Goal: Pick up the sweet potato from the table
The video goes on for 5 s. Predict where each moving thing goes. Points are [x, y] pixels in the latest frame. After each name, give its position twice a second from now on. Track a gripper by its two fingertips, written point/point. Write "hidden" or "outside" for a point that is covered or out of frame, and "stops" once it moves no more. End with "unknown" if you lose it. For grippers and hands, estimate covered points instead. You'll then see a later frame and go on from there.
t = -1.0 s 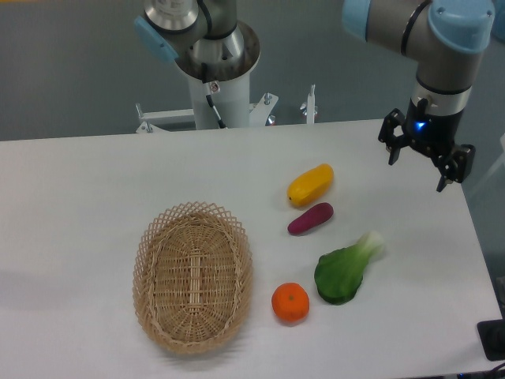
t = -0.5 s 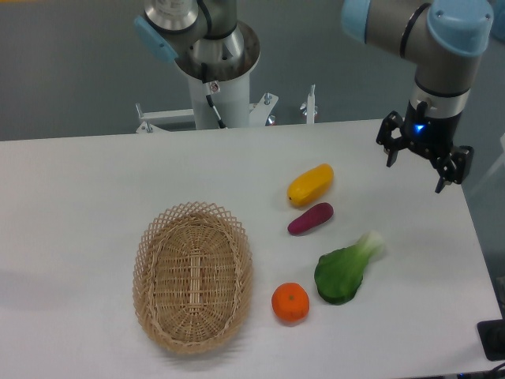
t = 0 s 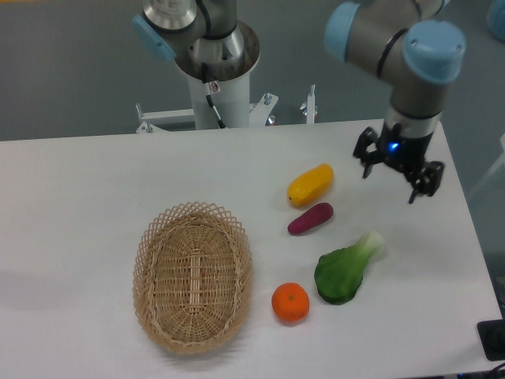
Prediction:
purple sweet potato: [311, 219] [311, 219] [311, 219] [311, 219] [311, 219] [311, 219] [309, 220] [315, 222] [342, 218] [385, 203] [410, 183]
gripper: [415, 195]/[372, 171] [360, 216]/[321, 197] [329, 223]/[294, 203] [319, 227]/[287, 206] [319, 230]/[287, 209] [321, 229]/[290, 207] [314, 226]/[300, 216] [318, 227]/[307, 219] [345, 224]/[332, 216] [394, 208]/[378, 200] [420, 189]/[404, 180]

